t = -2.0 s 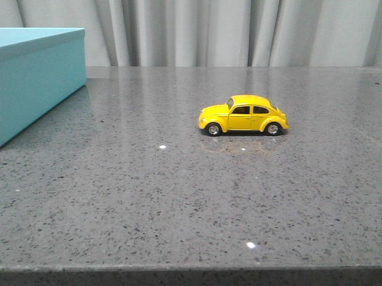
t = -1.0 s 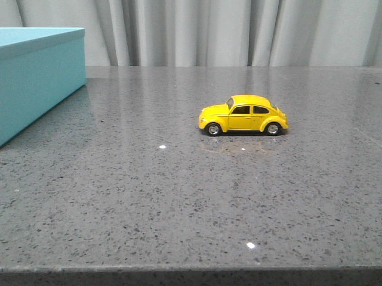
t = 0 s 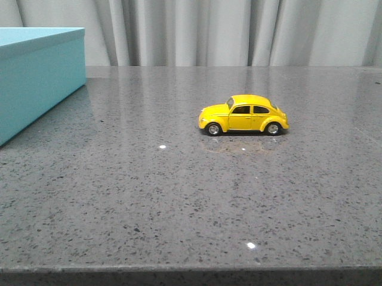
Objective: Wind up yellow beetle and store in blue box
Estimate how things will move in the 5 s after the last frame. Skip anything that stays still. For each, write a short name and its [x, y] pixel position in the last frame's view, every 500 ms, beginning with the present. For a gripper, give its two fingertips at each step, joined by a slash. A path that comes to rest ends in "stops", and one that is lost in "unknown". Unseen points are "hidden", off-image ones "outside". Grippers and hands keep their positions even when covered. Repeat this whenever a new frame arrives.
yellow toy beetle car: [244, 116] [244, 116] [244, 116] [244, 116] [244, 116] [244, 116] [244, 116] [245, 115] [253, 115] [288, 114] [326, 113]
right gripper: outside outside outside outside [285, 0]/[337, 14] [247, 55]/[304, 63] [229, 90]/[286, 95] [228, 107]/[283, 110] [238, 108]/[292, 110] [274, 107]/[329, 110] [313, 99]/[370, 102]

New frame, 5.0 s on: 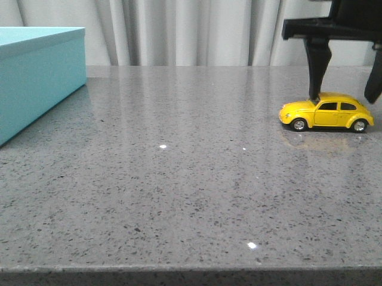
yellow toy beetle car: [326, 113] [220, 110] [87, 107] [80, 107] [80, 107] [80, 107] [80, 107] [78, 107] [83, 64] [90, 1] hidden
left gripper: outside outside outside outside outside [87, 41]/[94, 33] [96, 103]/[102, 95] [98, 107]/[103, 99] [98, 104]/[103, 97] outside outside

